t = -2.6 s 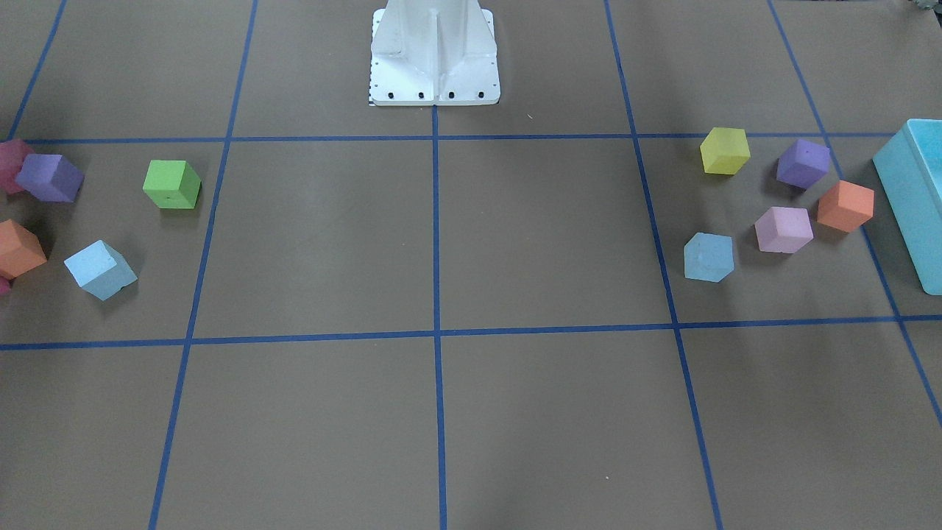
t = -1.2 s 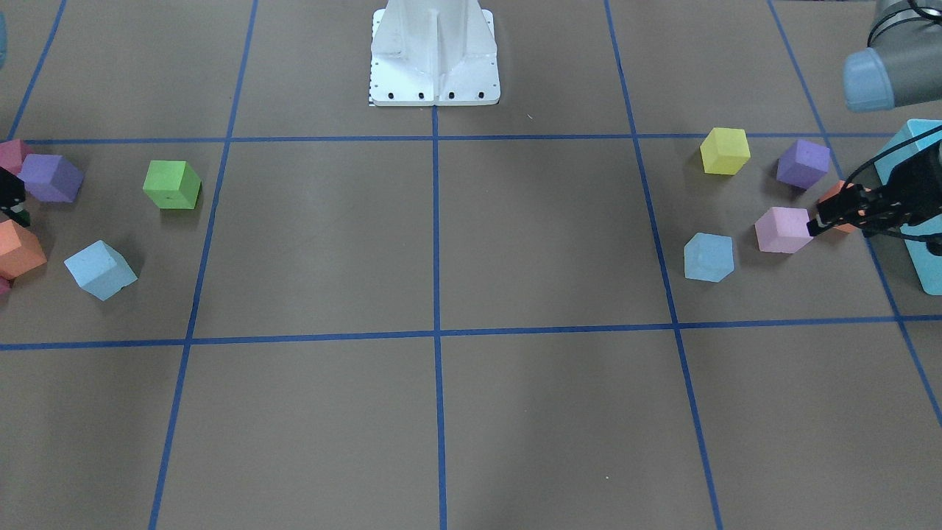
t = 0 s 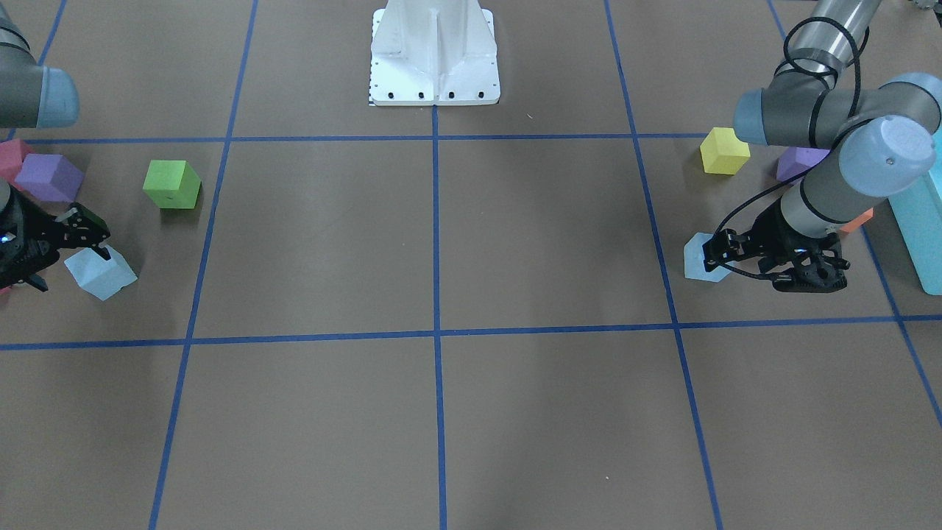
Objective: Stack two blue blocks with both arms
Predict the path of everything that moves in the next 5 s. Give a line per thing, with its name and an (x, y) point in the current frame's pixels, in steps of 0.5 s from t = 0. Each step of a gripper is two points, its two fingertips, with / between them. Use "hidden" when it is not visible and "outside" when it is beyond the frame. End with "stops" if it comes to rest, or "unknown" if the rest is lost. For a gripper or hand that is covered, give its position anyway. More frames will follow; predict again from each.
light blue block: (100, 269) (100, 269) (100, 269) (103, 269) (120, 267) (171, 263) (222, 260) (280, 259) (346, 262) (412, 266) (436, 268)
light blue block: (708, 256) (708, 256) (708, 256) (708, 256) (708, 256) (708, 256) (708, 256) (700, 253) (681, 245) (663, 238) (632, 236)
robot's left gripper: (758, 268)/(707, 266) (756, 270)/(706, 267) (756, 270)/(706, 268) (748, 269)/(698, 266) (742, 268)/(692, 264) (738, 268)/(688, 264) (738, 263)/(689, 257) (721, 260)/(686, 256) (713, 251)/(685, 247) (678, 232)/(647, 236) (644, 226)/(614, 233)
robot's right gripper: (106, 258)/(48, 287) (119, 260)/(65, 288) (123, 256)/(71, 282) (126, 253)/(80, 278) (129, 257)/(94, 276) (152, 257)/(118, 276) (215, 251)/(178, 266) (313, 241)/(276, 250) (389, 249)/(355, 256) (442, 260)/(409, 265) (453, 261)/(421, 264)

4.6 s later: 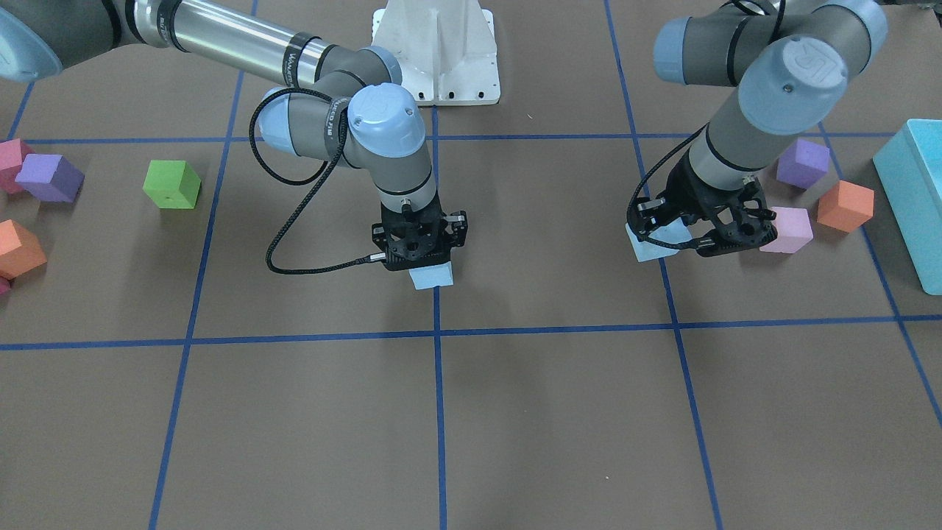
light blue block: (658, 236) (622, 236) (584, 236) (512, 245) (466, 249) (452, 248) (447, 246) stops
robot's left gripper: (671, 230)/(640, 235) (635, 224)/(605, 232) (598, 227)/(568, 236) (523, 249)/(492, 255) (488, 249)/(458, 253) (472, 244)/(442, 247) (466, 242)/(437, 246) (468, 244)/(425, 249) (479, 237)/(423, 242) (641, 235)/(580, 233) (899, 240)/(835, 231)
robot's right gripper: (447, 260)/(414, 265) (458, 261)/(426, 264) (468, 258)/(415, 264) (396, 291)/(337, 303) (349, 304)/(290, 320) (342, 304)/(283, 320) (340, 304)/(280, 320) (338, 303)/(279, 319) (317, 310)/(255, 325) (115, 327)/(39, 347) outside

